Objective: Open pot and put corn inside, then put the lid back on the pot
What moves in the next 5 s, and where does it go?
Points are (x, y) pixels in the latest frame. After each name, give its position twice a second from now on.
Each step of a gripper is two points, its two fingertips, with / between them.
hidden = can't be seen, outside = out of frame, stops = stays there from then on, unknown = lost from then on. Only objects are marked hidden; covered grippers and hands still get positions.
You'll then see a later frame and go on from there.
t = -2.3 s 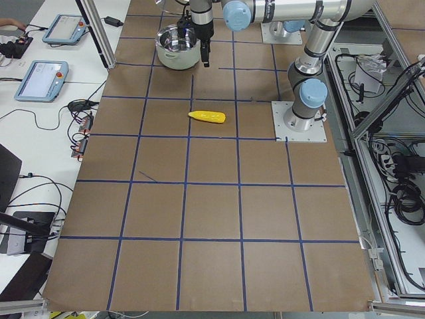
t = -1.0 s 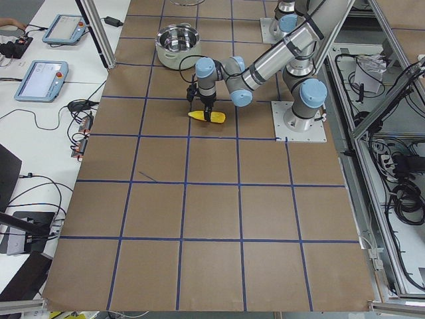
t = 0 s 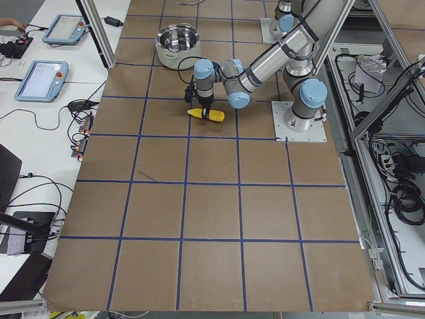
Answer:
yellow corn cob: (207, 115) (199, 99) (188, 72) (175, 45) (173, 39) (175, 42) (176, 44) (177, 45) stops
glass pot lid: (187, 0) (187, 0) hidden hidden hidden hidden hidden hidden hidden hidden (174, 31)
robot's left gripper: (207, 120)/(208, 114) (200, 105)/(201, 100) (187, 70)/(187, 65) (175, 45)/(176, 42) (171, 40)/(171, 37) (173, 44)/(174, 39) (173, 45)/(175, 34) (170, 43)/(173, 32) (172, 48)/(175, 36) (191, 57)/(193, 44) (195, 55)/(198, 42)
robot's right gripper: outside outside outside outside outside outside outside outside (185, 1)/outside (178, 18)/(178, 13) (176, 28)/(176, 23)

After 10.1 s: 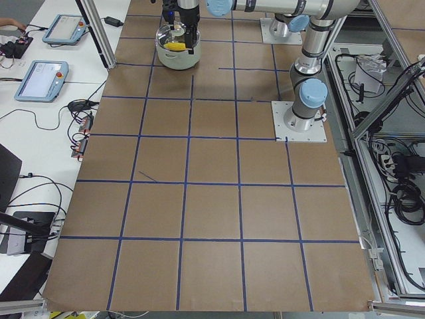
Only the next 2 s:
robot's right gripper: (173, 31)/(174, 22) (168, 15)/(168, 5) outside outside outside

